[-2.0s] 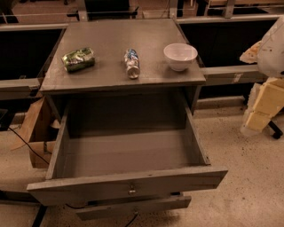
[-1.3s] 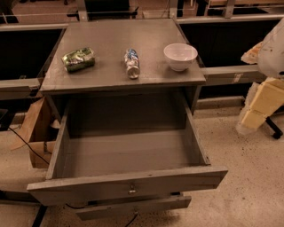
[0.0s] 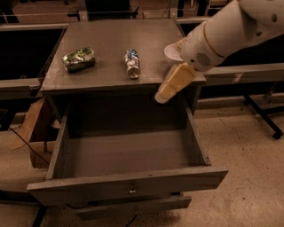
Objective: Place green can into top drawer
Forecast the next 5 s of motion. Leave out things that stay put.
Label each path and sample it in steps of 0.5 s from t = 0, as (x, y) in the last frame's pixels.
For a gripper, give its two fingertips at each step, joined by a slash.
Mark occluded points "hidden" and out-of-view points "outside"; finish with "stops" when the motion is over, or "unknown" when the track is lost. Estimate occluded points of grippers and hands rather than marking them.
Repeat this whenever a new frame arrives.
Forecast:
robot gripper with yellow fingers: (159, 99)/(175, 46) (139, 92)/(151, 36) (136, 92)/(149, 35) (109, 83)/(118, 28) (78, 74)/(84, 20) (72, 73)/(77, 22) (65, 71)/(70, 23) (67, 72)/(75, 29) (65, 72)/(77, 33) (65, 73)/(78, 35) (67, 74)/(79, 37)

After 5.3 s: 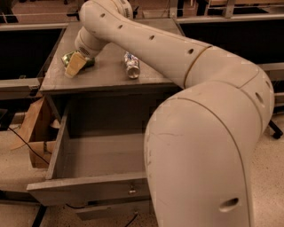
green can: (79, 60) (78, 60) (78, 60) (76, 58) (67, 53) (80, 48) (85, 48) stops
robot gripper with yellow fingers: (69, 75)/(80, 39) (72, 75)/(82, 43) (74, 74)/(82, 44) (76, 67)/(79, 48) (76, 61)/(79, 49) (79, 58)/(83, 50) (81, 58)/(85, 51) (82, 57)/(87, 51) (83, 56)/(87, 50) (81, 56)/(89, 48) (77, 60)/(93, 45)

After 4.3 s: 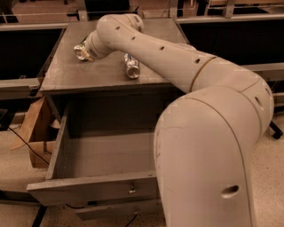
robot gripper with yellow fingers: (83, 55)/(87, 50) (78, 58)/(92, 46) (74, 62)/(96, 42) (70, 58)/(99, 42) (66, 55)/(101, 43) (63, 51)/(104, 43) (59, 48)/(104, 43) (56, 46)/(103, 43) (55, 47)/(99, 45) (54, 49)/(96, 47) (58, 51)/(93, 50)

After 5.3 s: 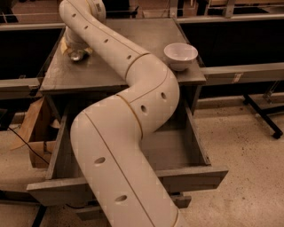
green can: (78, 50) (77, 50) (78, 49) (77, 41) (78, 34) (81, 36) (84, 42) (82, 42) (81, 42) (95, 58) (111, 80)
robot gripper with yellow fingers: (63, 52)/(90, 52) (64, 52)/(90, 51) (66, 51)/(90, 50) (66, 44)/(90, 41) (67, 38)/(91, 32) (71, 40)/(94, 34) (76, 46)/(98, 37) (75, 47)/(96, 37) (75, 47)/(92, 37) (93, 65)/(102, 51) (112, 88)/(117, 74)

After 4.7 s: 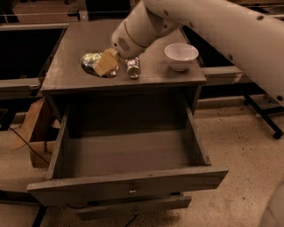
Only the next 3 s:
green can: (100, 65) (117, 88) (127, 106) (134, 119) (139, 125) (142, 128) (143, 132)
robot gripper with yellow fingers: (99, 73)/(106, 58) (118, 95)/(122, 81) (129, 112)/(133, 100) (134, 122)/(138, 112) (138, 128)/(142, 118) (140, 131)/(144, 119) (138, 133)/(145, 116)

